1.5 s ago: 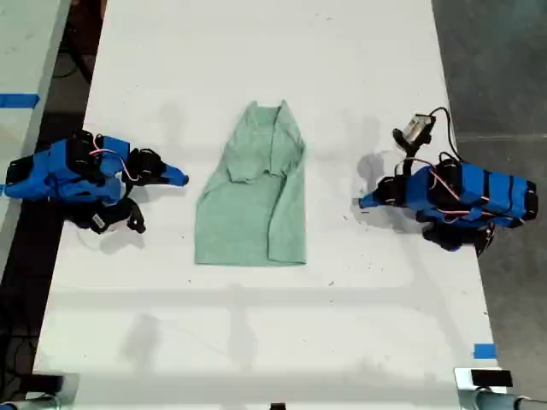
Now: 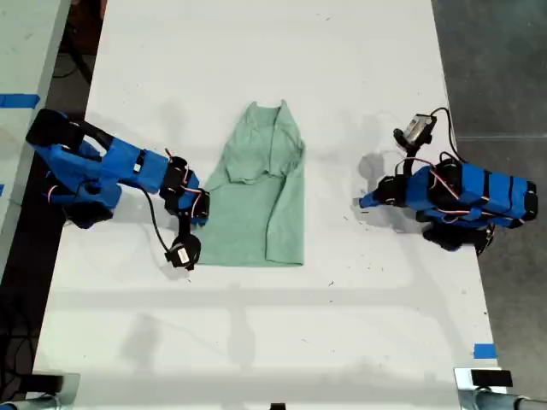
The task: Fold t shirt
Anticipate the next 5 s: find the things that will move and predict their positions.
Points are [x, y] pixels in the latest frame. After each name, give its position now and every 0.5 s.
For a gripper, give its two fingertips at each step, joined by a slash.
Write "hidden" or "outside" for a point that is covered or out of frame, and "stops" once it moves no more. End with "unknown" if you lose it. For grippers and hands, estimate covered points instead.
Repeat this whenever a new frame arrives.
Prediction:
light green t-shirt: [255, 193] [260, 190] [265, 188] stops
robot's left gripper: [206, 225]/[207, 225] [226, 216]/[226, 216] [265, 214]/[266, 214] [268, 210]/[277, 213] [219, 168]/[219, 168] [189, 191]/[189, 191] [189, 191]/[191, 189] [184, 211]/[188, 210] [182, 217]/[186, 216] stops

